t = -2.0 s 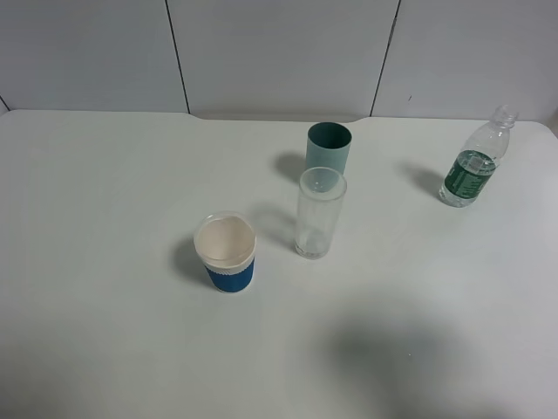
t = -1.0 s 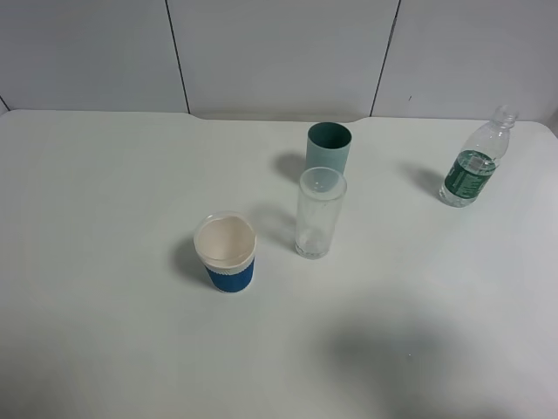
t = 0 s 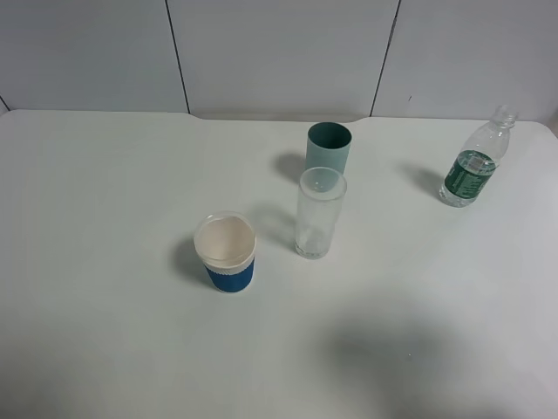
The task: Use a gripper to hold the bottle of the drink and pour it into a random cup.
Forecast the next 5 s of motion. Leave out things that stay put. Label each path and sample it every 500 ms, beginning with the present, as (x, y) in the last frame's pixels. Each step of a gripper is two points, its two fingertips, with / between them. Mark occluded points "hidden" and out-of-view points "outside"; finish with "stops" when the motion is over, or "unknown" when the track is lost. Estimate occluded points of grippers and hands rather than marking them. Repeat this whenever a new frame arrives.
black robot gripper: outside outside outside outside outside outside (505, 189)/(556, 186) (499, 190)/(556, 189) (492, 191)/(556, 192) (479, 194)/(548, 192) (455, 201)/(526, 186)

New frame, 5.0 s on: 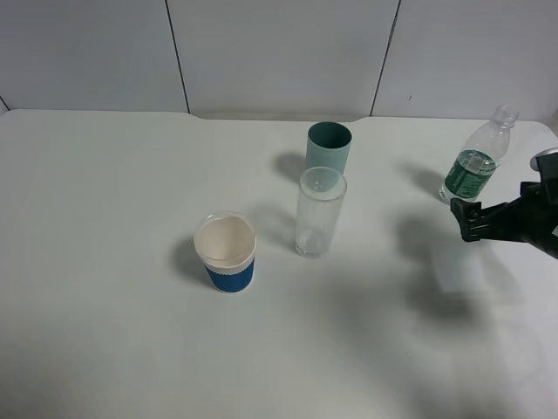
clear plastic bottle with green label: (477, 160) (477, 160) (477, 160) (477, 160) (474, 161) (473, 161) (485, 155) (496, 149) (482, 137) (464, 120) (452, 104)
black robot gripper: (453, 202)/(524, 185) (449, 193)/(515, 174) (445, 185)/(505, 162) (440, 177)/(496, 151) (443, 174)/(485, 152) (447, 171)/(479, 153) (456, 165)/(490, 148) (466, 158)/(501, 142) (453, 147)/(486, 132) (437, 132)/(468, 117) (427, 118)/(457, 104)

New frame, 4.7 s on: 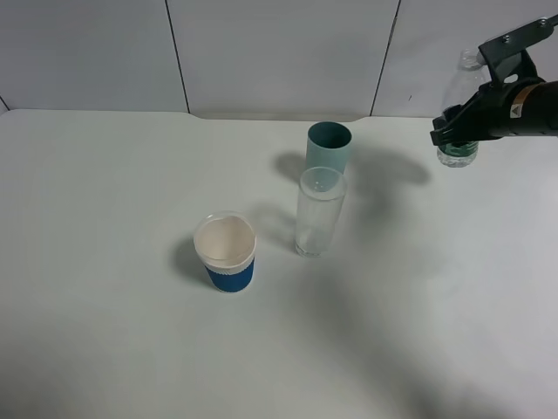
clear plastic bottle with green label: (462, 112) (444, 99) (427, 92) (414, 96) (402, 100) (398, 99) (392, 104) hidden hidden hidden hidden
black robot gripper: (435, 125)/(465, 110) (420, 112)/(451, 99) (407, 107)/(438, 93) (399, 112)/(427, 93) (391, 115)/(418, 93) (388, 114)/(414, 91) (386, 118)/(409, 93) (385, 125)/(402, 97) (388, 125)/(402, 96) (391, 126)/(401, 96) (394, 125)/(400, 95)

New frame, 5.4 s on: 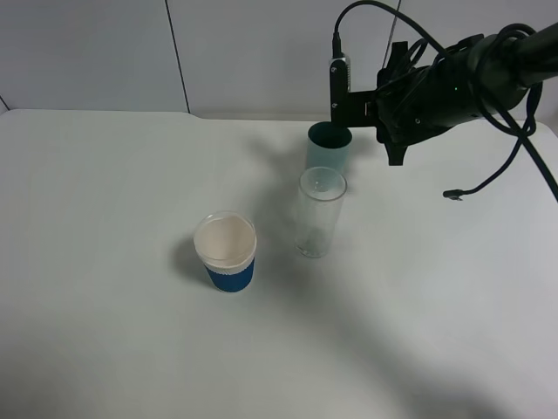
black robot gripper: (395, 125)/(400, 94) (399, 123)/(399, 93) (400, 123)/(399, 93) (402, 123)/(399, 92) stops

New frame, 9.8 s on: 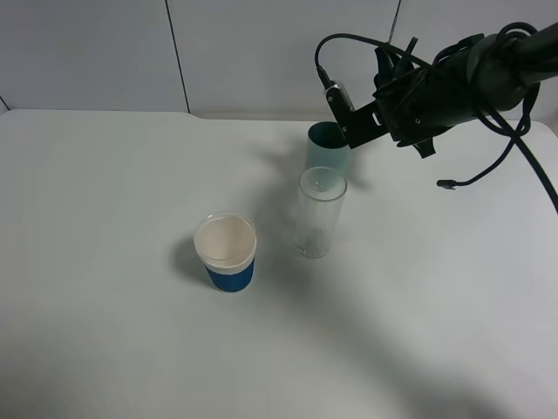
black robot gripper: (409, 119)/(397, 92) (407, 118)/(394, 91) (405, 115)/(392, 88) (405, 112)/(391, 85) (406, 111)/(391, 85) (407, 110)/(390, 85) (407, 110)/(390, 85) (405, 110)/(391, 85) (400, 112)/(404, 88) (395, 113)/(417, 91) (401, 107)/(431, 92)

